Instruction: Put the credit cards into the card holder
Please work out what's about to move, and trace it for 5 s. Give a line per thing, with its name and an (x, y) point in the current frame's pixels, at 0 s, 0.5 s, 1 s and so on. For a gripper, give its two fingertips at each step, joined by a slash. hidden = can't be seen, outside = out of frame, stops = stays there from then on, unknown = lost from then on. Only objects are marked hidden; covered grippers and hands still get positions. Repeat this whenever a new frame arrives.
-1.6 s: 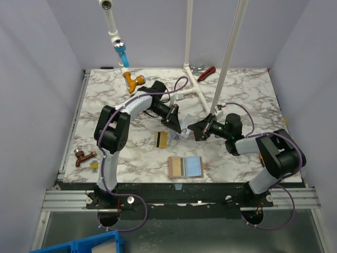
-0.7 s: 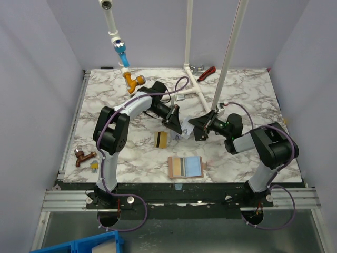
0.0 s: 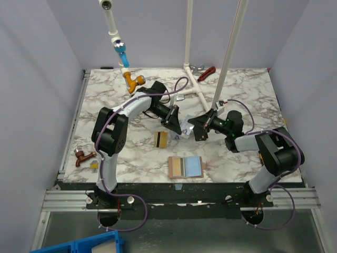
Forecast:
silver credit card: (187, 125) (187, 125) (186, 125) (186, 125) (186, 125) (185, 127) (184, 129) (184, 129) (183, 131) (183, 135) (183, 137)
white pipe frame with taps: (175, 62) (175, 62) (175, 62) (175, 62) (175, 62) (175, 62) (175, 62) (175, 62) (175, 62) (174, 62) (168, 62)
robot's left gripper: (181, 133)/(181, 133) (180, 137)/(182, 136) (179, 133)/(180, 132) (179, 132)/(180, 132) (180, 132)/(180, 131) (180, 133)/(180, 133) (176, 133)/(176, 133) (175, 131)/(175, 131) (172, 129)/(172, 129) (168, 131)/(169, 131) (168, 134)/(169, 134)
robot's right gripper: (189, 120)/(189, 120) (190, 119)/(190, 119) (189, 119)/(189, 119) (189, 119)/(189, 119) (188, 119)/(188, 119) (187, 121)/(187, 121) (187, 125)/(187, 126) (188, 128)/(188, 128) (187, 128)/(187, 129) (186, 131)/(186, 132) (183, 129)/(183, 129)

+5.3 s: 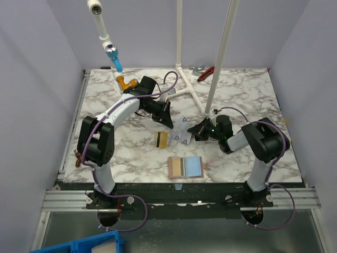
silver credit card: (186, 135) (187, 138) (187, 134) (194, 119) (200, 113) (200, 114) (197, 109) (196, 111) (196, 123) (197, 143) (198, 156)
robot's left gripper: (173, 126)/(173, 126) (178, 139)/(178, 139) (179, 135)/(179, 135) (185, 118)/(185, 118) (189, 115)/(189, 115) (190, 115)/(190, 115) (186, 112)/(186, 112) (186, 114)/(186, 114) (185, 115)/(185, 115) (173, 135)/(176, 137) (164, 153)/(169, 154)
robot's right gripper: (188, 130)/(188, 130) (184, 128)/(184, 129) (178, 119)/(185, 125) (190, 112)/(198, 117) (199, 124)/(205, 122) (195, 116)/(200, 113) (192, 127)/(197, 121) (194, 119)/(197, 114) (196, 110)/(196, 110) (193, 134)/(193, 134) (200, 157)/(200, 157)

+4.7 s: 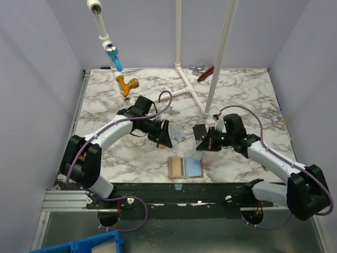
silver credit card: (197, 150) (199, 158) (200, 166) (198, 167) (196, 163) (198, 165) (197, 166) (195, 166) (193, 161) (192, 157) (197, 156)
brown card holder with blue sleeves: (186, 167) (186, 167) (186, 167) (185, 163) (183, 159) stops
robot's left gripper: (168, 145)/(172, 146) (164, 158)/(170, 159) (167, 164)/(172, 165) (173, 161)/(174, 161) (168, 154)/(169, 154) stops
robot's right gripper: (197, 148)/(197, 148) (201, 161)/(201, 161) (202, 168)/(202, 168) (199, 167)/(199, 167) (197, 160)/(197, 160) (198, 163)/(198, 163) (197, 164)/(197, 164) (196, 164)/(196, 164) (194, 159)/(194, 159) (191, 155)/(191, 155) (198, 152)/(198, 152)

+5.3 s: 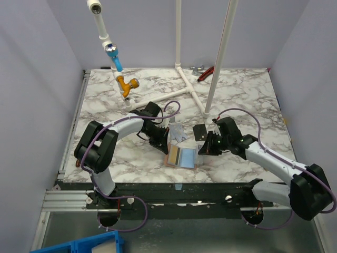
silver credit card: (199, 155) (198, 165) (197, 165) (196, 166) (196, 167) (195, 168) (194, 168) (193, 168) stops
robot's right gripper: (199, 153)/(199, 153) (197, 162)/(197, 162) (197, 163)/(197, 163) (196, 163)/(196, 163) (196, 166)/(196, 166) (195, 166)/(195, 166) stops

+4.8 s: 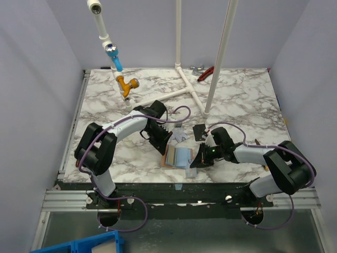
silver credit card: (191, 169) (190, 166) (188, 162) (182, 160) (181, 162) (183, 164) (187, 167) (189, 164) (190, 156) (190, 157) (190, 159)
brown card holder with blue sleeves: (177, 158) (177, 159) (176, 160) (177, 162) (176, 162) (177, 162) (178, 162) (179, 163) (179, 163) (180, 162) (182, 163)
robot's left gripper: (164, 153)/(164, 154) (163, 154)/(163, 154) (163, 154)/(164, 155) (162, 153)/(167, 156) (162, 146)/(164, 153) (163, 158)/(162, 164) (166, 161)/(166, 164) (167, 165)/(167, 166) (171, 159)/(171, 161) (161, 161)/(161, 163) (167, 167)/(167, 168)
robot's right gripper: (191, 166)/(191, 166) (191, 162)/(191, 162) (187, 160)/(187, 160) (181, 157)/(181, 157) (180, 160)/(180, 160) (181, 161)/(181, 161) (184, 160)/(184, 160) (189, 162)/(189, 162) (192, 153)/(192, 153) (189, 158)/(189, 158) (193, 156)/(193, 156)

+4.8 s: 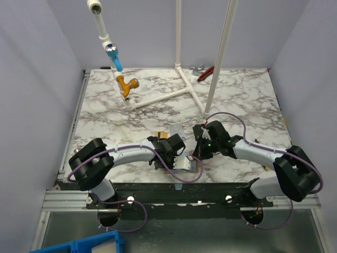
robot's left gripper: (163, 165)/(163, 166) (167, 165)/(167, 166) (169, 165)/(169, 165) stops
robot's right gripper: (191, 158)/(191, 158) (192, 157)/(192, 157) (188, 157)/(188, 157) (187, 158)/(187, 158) (190, 158)/(190, 158) (188, 158)/(188, 158) (187, 161)/(187, 161) (186, 160)/(186, 160) (185, 159)/(185, 159) stops

